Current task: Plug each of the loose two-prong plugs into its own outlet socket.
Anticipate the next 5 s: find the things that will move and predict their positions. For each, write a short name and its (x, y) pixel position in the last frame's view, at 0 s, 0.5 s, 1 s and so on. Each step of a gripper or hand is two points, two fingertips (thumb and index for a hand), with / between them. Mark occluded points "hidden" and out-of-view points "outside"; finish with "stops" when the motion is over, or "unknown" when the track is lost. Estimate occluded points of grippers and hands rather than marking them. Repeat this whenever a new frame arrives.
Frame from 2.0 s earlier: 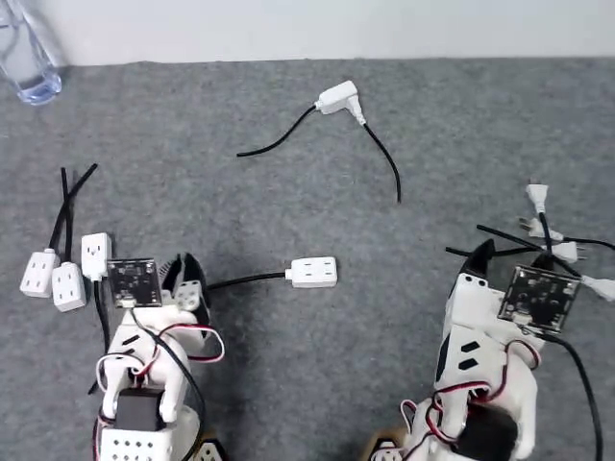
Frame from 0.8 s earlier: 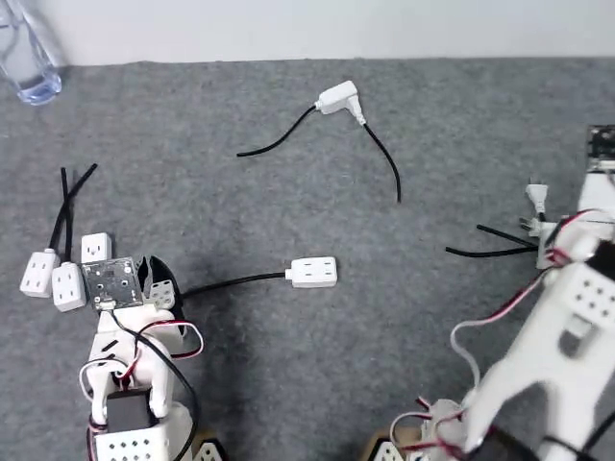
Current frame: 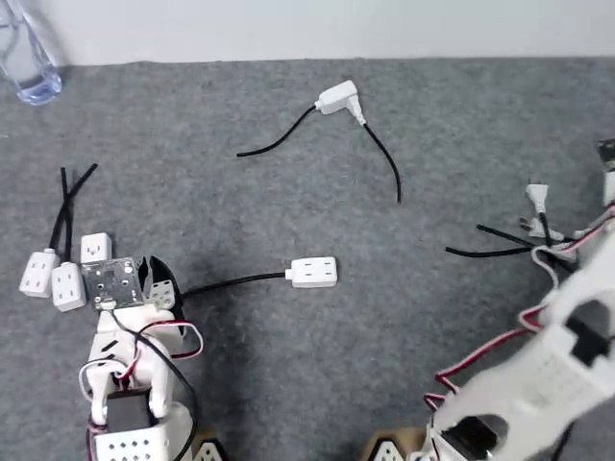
white two-prong plug with black cord: (554, 261) (554, 261) (554, 261) (560, 259) (566, 257) (605, 240) (500, 259) (480, 245) (471, 238) (446, 277) (446, 277)
right gripper: (588, 288)/(611, 269) (591, 298)/(609, 271) (593, 298)/(605, 274) (595, 296)/(606, 276) (597, 294)/(607, 279) (598, 291)/(611, 280) (473, 286)/(469, 269) (461, 276)/(452, 257) (453, 266)/(446, 240) (454, 255)/(455, 230) (472, 265)/(468, 238)

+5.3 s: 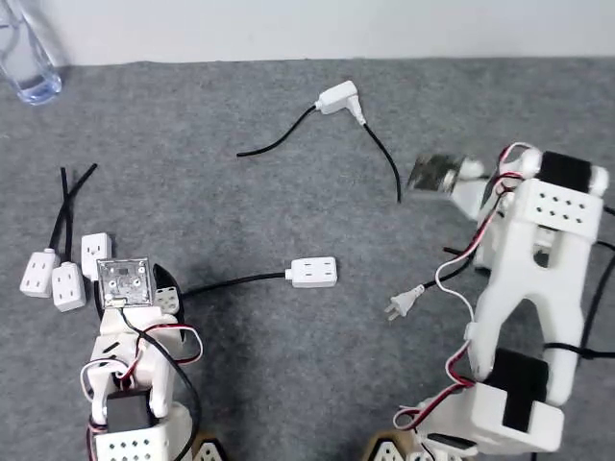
white two-prong plug with black cord: (446, 277) (446, 277) (446, 282) (447, 288) (442, 267) (438, 252) (440, 264) (437, 266) (435, 272) (437, 277) (438, 282)
right gripper: (483, 271)/(476, 242) (425, 311)/(415, 283) (421, 311)/(414, 288) (417, 310)/(413, 293) (410, 278)/(410, 262) (403, 251)/(406, 236) (399, 261)/(403, 246) (397, 262)/(401, 246) (397, 265)/(400, 249) (396, 273)/(399, 255) (396, 281)/(397, 261)

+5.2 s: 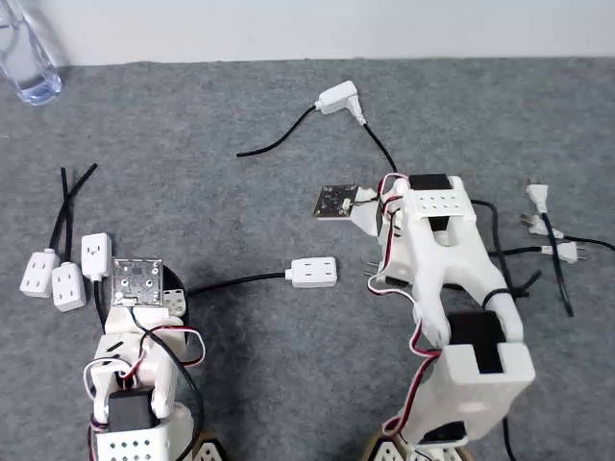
white two-prong plug with black cord: (439, 284) (439, 284) (438, 284) (436, 284) (450, 282) (423, 291) (399, 295) (399, 289) (383, 279) (367, 272) (373, 269)
left gripper: (154, 265)/(162, 264) (154, 265)/(162, 264) (154, 265)/(162, 264) (153, 264)/(162, 263) (150, 255)/(159, 254) (245, 255)/(261, 253) (269, 264)/(291, 268) (266, 266)/(288, 270) (264, 267)/(286, 271) (264, 267)/(286, 271) (254, 263)/(274, 265)
right gripper: (396, 284)/(397, 263) (392, 288)/(393, 263) (389, 290)/(390, 263) (387, 288)/(389, 264) (388, 288)/(390, 269) (354, 300)/(355, 280) (332, 302)/(332, 282) (325, 302)/(324, 282) (322, 301)/(320, 281) (321, 299)/(317, 280) (323, 296)/(317, 277)

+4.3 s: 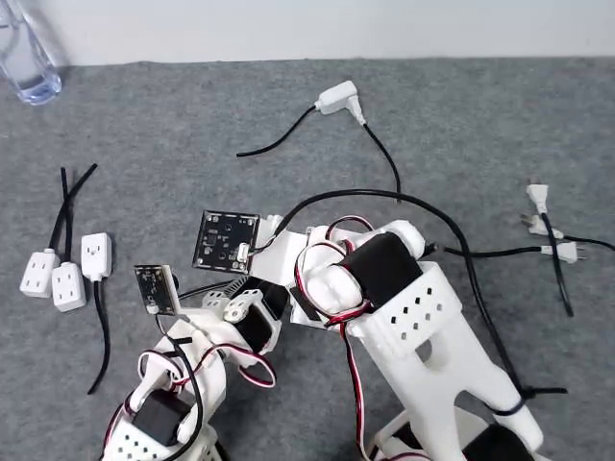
white two-prong plug with black cord: (367, 272) (367, 272) (382, 264) (383, 227) (375, 219) (368, 221) (364, 222) (356, 226) (348, 230) (349, 230) (364, 240)
white outlet socket with black cord: (271, 277) (271, 277) (271, 277) (271, 277) (271, 277) (271, 277) (271, 277) (271, 277) (271, 277) (271, 277) (283, 290)
left gripper: (264, 267)/(286, 271) (262, 268)/(284, 272) (242, 255)/(259, 254) (149, 267)/(160, 260) (131, 280)/(143, 271) stops
right gripper: (322, 300)/(318, 280) (320, 299)/(315, 279) (327, 291)/(321, 273) (347, 267)/(336, 252) (348, 266)/(334, 251) (344, 267)/(330, 253) (340, 269)/(326, 254) (329, 277)/(320, 254) (318, 284)/(313, 255) (311, 291)/(308, 257) (325, 303)/(321, 270)

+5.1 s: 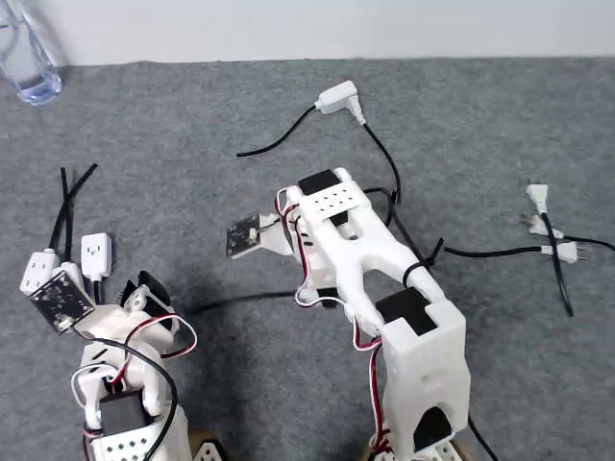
white two-prong plug with black cord: (368, 243) (418, 230) (417, 206) (416, 182) (415, 158) (410, 134) (457, 70) (462, 41) (425, 82) (454, 137) (463, 148)
white outlet socket with black cord: (286, 294) (293, 247) (306, 203) (319, 159) (332, 115) (327, 111) (358, 91) (349, 92) (317, 127) (358, 158) (369, 163)
right gripper: (329, 305)/(325, 273) (348, 262)/(343, 233) (357, 207)/(354, 196) (367, 153)/(364, 158) (377, 98)/(375, 121) (385, 61)/(376, 96) (426, 18)/(406, 46) (433, 2)/(406, 28) (392, 60)/(362, 79) (393, 106)/(367, 120) (413, 120)/(386, 133)
human hand: outside outside outside outside (428, 459)/(379, 428) (486, 459)/(425, 389) (544, 454)/(486, 363) (504, 457)/(453, 415) outside outside outside

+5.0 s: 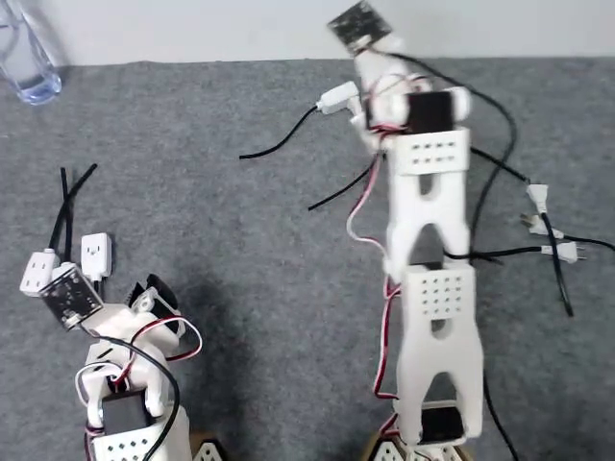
left gripper: (137, 282)/(151, 274) (115, 291)/(127, 288) (92, 289)/(104, 288) (79, 274)/(93, 272) (76, 254)/(100, 254) (74, 246)/(107, 247) (69, 256)/(103, 253) (66, 255)/(97, 250) (70, 251)/(101, 243) (73, 254)/(110, 245) (76, 258)/(119, 251)
right gripper: (413, 120)/(386, 133) (424, 185)/(418, 167) (427, 243)/(437, 223) (422, 281)/(437, 271) (417, 299)/(431, 289) (412, 306)/(426, 295) (407, 308)/(421, 296) stops

